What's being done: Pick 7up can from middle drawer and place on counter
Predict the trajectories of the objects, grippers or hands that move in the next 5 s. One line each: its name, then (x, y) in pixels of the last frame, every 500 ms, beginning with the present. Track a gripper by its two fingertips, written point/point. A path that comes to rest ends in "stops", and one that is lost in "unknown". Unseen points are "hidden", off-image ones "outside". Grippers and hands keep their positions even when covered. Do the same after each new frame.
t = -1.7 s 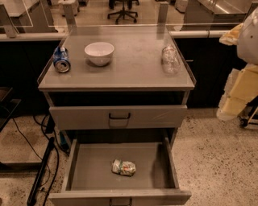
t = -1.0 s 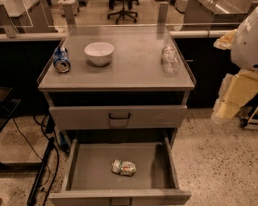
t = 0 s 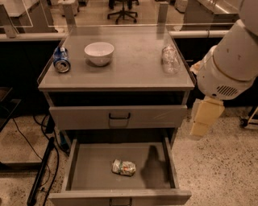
robot gripper with yellow fingers: (195, 137)/(191, 70) (174, 152)/(173, 91) (163, 159)/(162, 103) (156, 162)/(155, 109) (148, 165)/(148, 115) (139, 170)/(140, 125) (135, 173)/(135, 131) (130, 176)/(130, 136) (127, 177)/(127, 140) (125, 179)/(126, 142) (124, 180)/(127, 146)

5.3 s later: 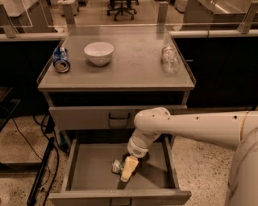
robot gripper with yellow fingers: (124, 180)/(129, 149) (123, 181)/(128, 150) (120, 183)/(125, 153) (120, 183)/(126, 154) (121, 182)/(126, 155) (121, 183)/(126, 156) (119, 185)/(125, 159) (118, 185)/(125, 160) (119, 185)/(125, 161) (120, 183)/(124, 163) (122, 178)/(124, 168)

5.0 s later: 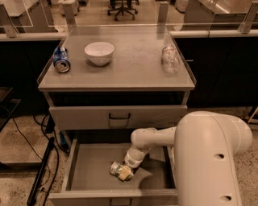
white and green 7up can: (121, 171) (122, 170) (123, 169) (126, 166) (128, 164) (131, 158) (133, 155) (135, 148) (135, 144) (137, 134) (138, 128)
robot gripper with yellow fingers: (122, 178)/(124, 168) (123, 178)/(125, 167) (125, 177)/(127, 166) (127, 175)/(129, 163) (129, 173)/(131, 161) (133, 167)/(135, 155) (135, 165)/(136, 152) (136, 159)/(138, 146) (137, 155)/(139, 142) (139, 145)/(141, 131) (139, 140)/(142, 126)

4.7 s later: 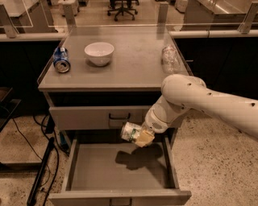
white and green 7up can: (137, 134) (138, 125) (142, 115) (146, 105) (151, 95) (151, 85) (151, 75) (150, 68) (148, 66) (142, 61) (138, 60)
robot gripper with yellow fingers: (139, 145)/(141, 132) (140, 137)/(142, 123) (143, 127)/(145, 113) (147, 117)/(150, 103) (152, 106)/(154, 92) (152, 96)/(154, 83) (152, 86)/(154, 73) (151, 79)/(154, 66) (149, 76)/(152, 64) (143, 71)/(145, 59) (138, 69)/(141, 58)

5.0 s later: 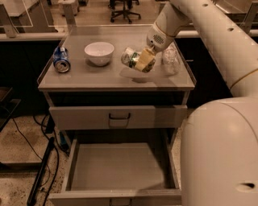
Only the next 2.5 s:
white and green 7up can: (138, 60) (137, 62) (135, 65) (136, 66) stops
robot gripper with yellow fingers: (138, 69)/(141, 58) (137, 71)/(140, 60) (136, 73)/(138, 62) stops

